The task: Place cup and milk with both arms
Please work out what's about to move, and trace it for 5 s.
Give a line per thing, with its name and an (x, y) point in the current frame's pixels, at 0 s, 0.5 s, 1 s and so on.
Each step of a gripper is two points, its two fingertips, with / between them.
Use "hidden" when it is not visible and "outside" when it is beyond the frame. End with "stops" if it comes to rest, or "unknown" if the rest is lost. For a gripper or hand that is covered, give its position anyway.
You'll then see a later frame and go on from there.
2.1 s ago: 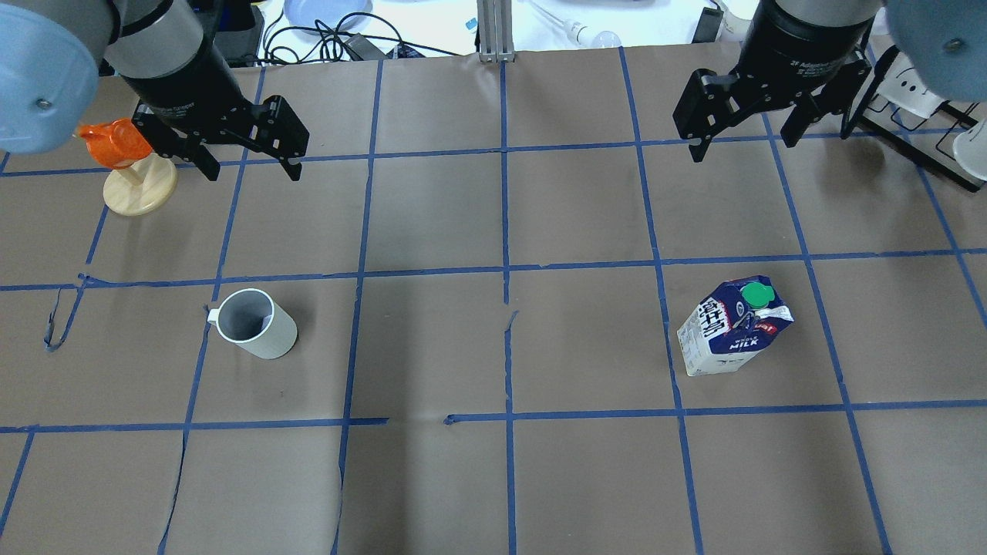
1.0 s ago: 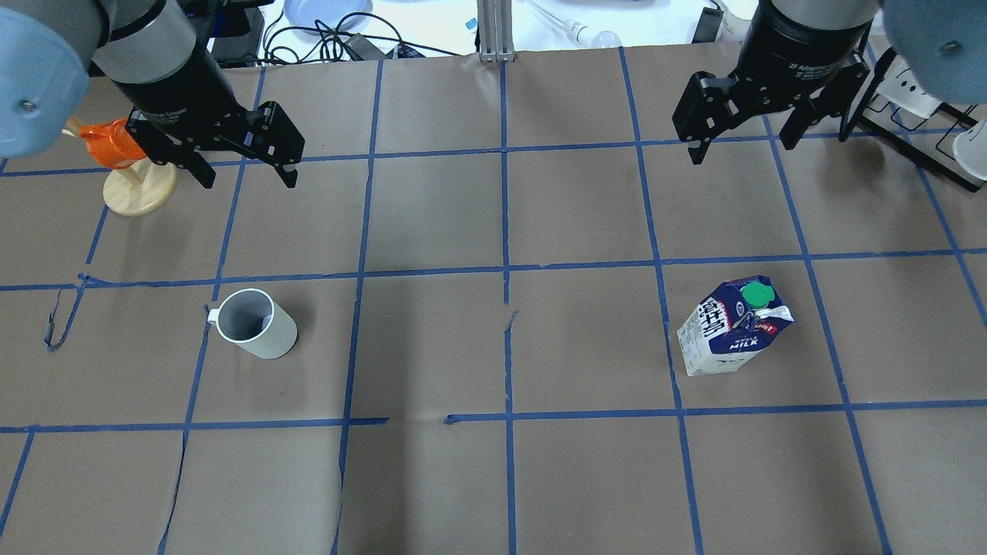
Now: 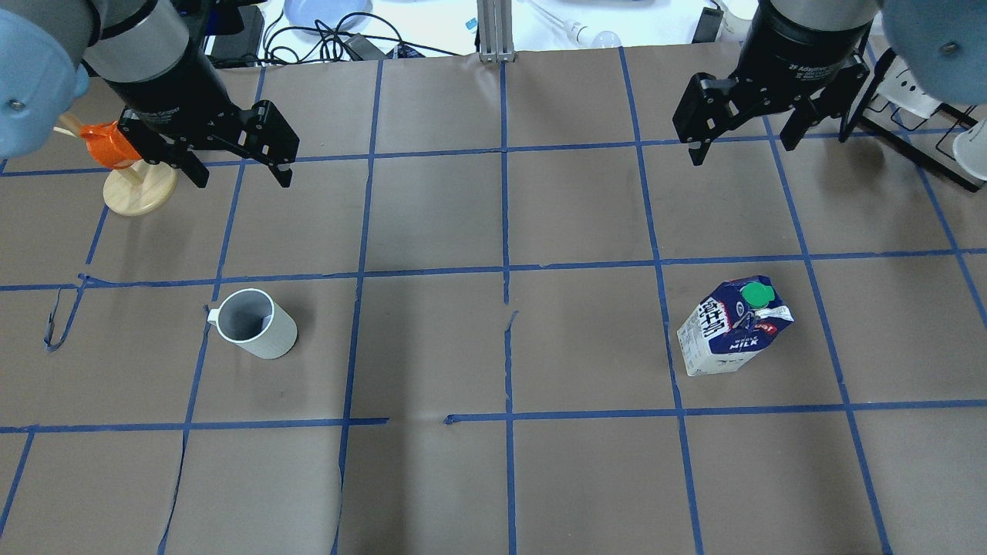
white mug: (254, 324) (254, 324) (254, 324) (254, 324) (254, 324) (254, 324) (254, 323) (253, 321) (279, 300) (333, 260) (387, 220)
robot's left gripper: (209, 182)/(285, 181) (207, 187)/(283, 185) (162, 231)/(235, 219) (153, 298)/(218, 276) (180, 337)/(240, 311) (191, 348)/(250, 323) (207, 351)/(252, 331) (223, 335)/(232, 331) (218, 309)/(221, 307) (248, 241)/(250, 240) (343, 216)/(345, 215)

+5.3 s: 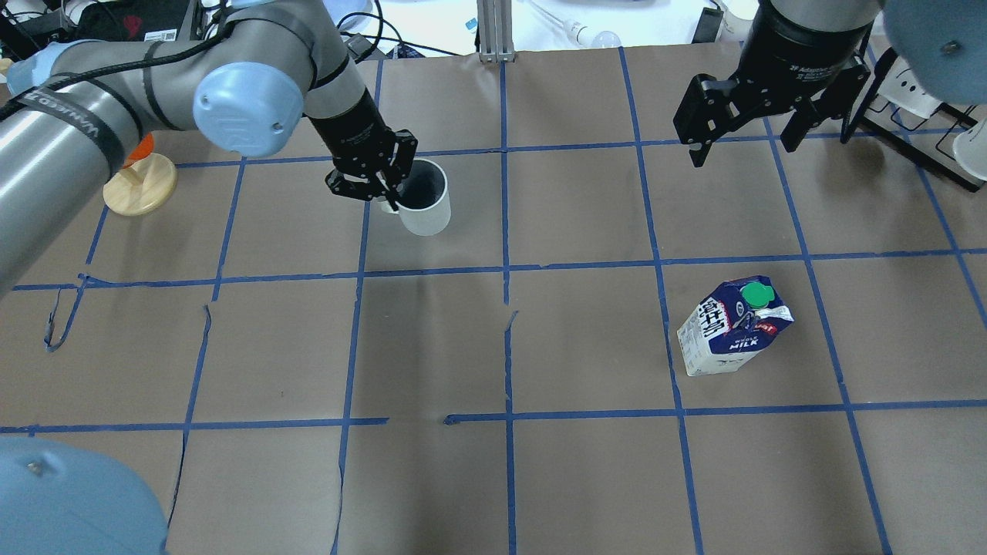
white mug: (418, 197) (483, 192) (499, 204) stops
blue and white milk carton: (733, 327) (733, 327) (733, 327) (733, 327) (733, 327) (733, 327) (733, 327) (735, 329) (743, 323) (736, 254) (700, 192)
robot's left gripper: (393, 206)/(396, 205) (467, 201)/(469, 199) (484, 212)/(485, 211) (465, 211)/(489, 190) (355, 169)/(411, 144) (242, 155)/(308, 134) (205, 175)/(277, 157) (203, 197)/(277, 178) (204, 218)/(278, 198) (209, 211)/(282, 193) (206, 200)/(280, 184)
robot's right gripper: (698, 158)/(782, 145) (699, 158)/(783, 145) (698, 158)/(782, 145) (694, 160)/(775, 148) (703, 214)/(777, 201) (711, 275)/(779, 262) (722, 307)/(784, 295) (732, 317)/(772, 309) (741, 309)/(768, 304) (739, 247)/(765, 243) (687, 155)/(711, 152)

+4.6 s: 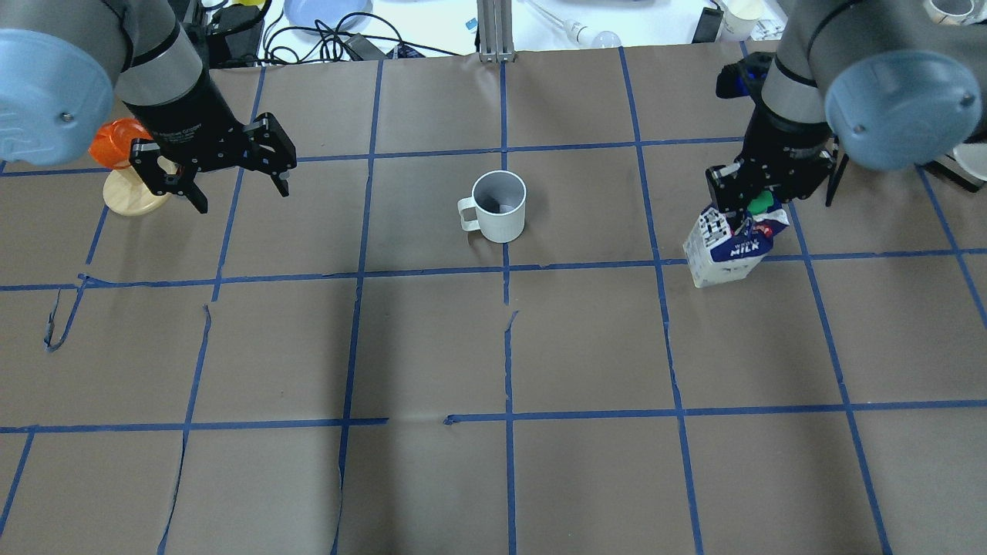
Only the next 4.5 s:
blue and white milk carton: (734, 240) (693, 181) (606, 179) (563, 183) (560, 185) (562, 179) stops
robot's left gripper: (209, 208)/(283, 191) (205, 199)/(278, 184) (201, 198)/(275, 183) (202, 197)/(276, 182) (202, 192)/(276, 177) (205, 187)/(279, 171) (217, 184)/(291, 170) (217, 181)/(291, 170) stops
robot's right gripper: (734, 225)/(760, 221) (672, 153)/(696, 149) (587, 164)/(610, 163) (556, 169)/(577, 170) (546, 172)/(579, 172) (554, 151)/(617, 151) (625, 131)/(697, 124) (673, 175)/(751, 161) (680, 156)/(761, 140) (681, 154)/(763, 139)

